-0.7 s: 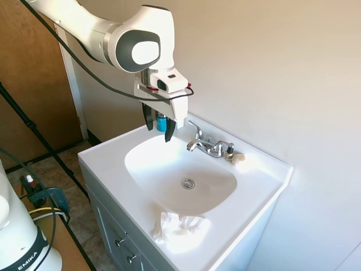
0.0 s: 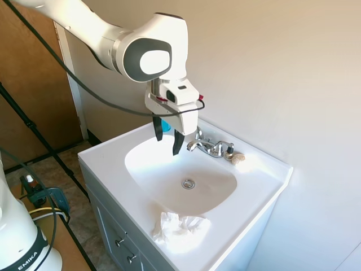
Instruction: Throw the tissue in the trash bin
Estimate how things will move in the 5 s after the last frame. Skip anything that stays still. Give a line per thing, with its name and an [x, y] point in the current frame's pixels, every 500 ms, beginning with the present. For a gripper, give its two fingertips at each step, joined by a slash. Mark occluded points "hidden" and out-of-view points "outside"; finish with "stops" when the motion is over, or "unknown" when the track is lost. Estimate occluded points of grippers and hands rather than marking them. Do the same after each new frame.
crumpled white tissue: [180, 231] [180, 231] [180, 231] [180, 231] [180, 231] [180, 231] [180, 225] [178, 195] [174, 162] [152, 118] [128, 97]
gripper: [176, 153]/[161, 140] [182, 190]/[171, 170] [186, 222]/[176, 196] [184, 241]/[173, 214] [182, 246]/[171, 219] [183, 241]/[173, 217] [181, 231]/[175, 218] [178, 223]/[177, 220] [178, 180]/[178, 180] [146, 110]/[146, 110] [128, 97]/[128, 97]

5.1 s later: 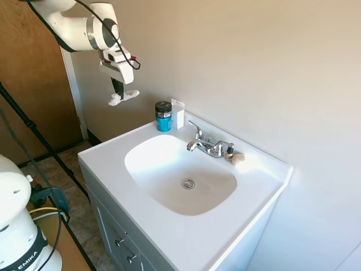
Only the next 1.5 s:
crumpled white tissue: [123, 97] [119, 109] [116, 112] hidden
gripper: [123, 99]/[123, 99] [119, 111]/[119, 111] [117, 112]/[116, 112] [117, 110]/[111, 107]

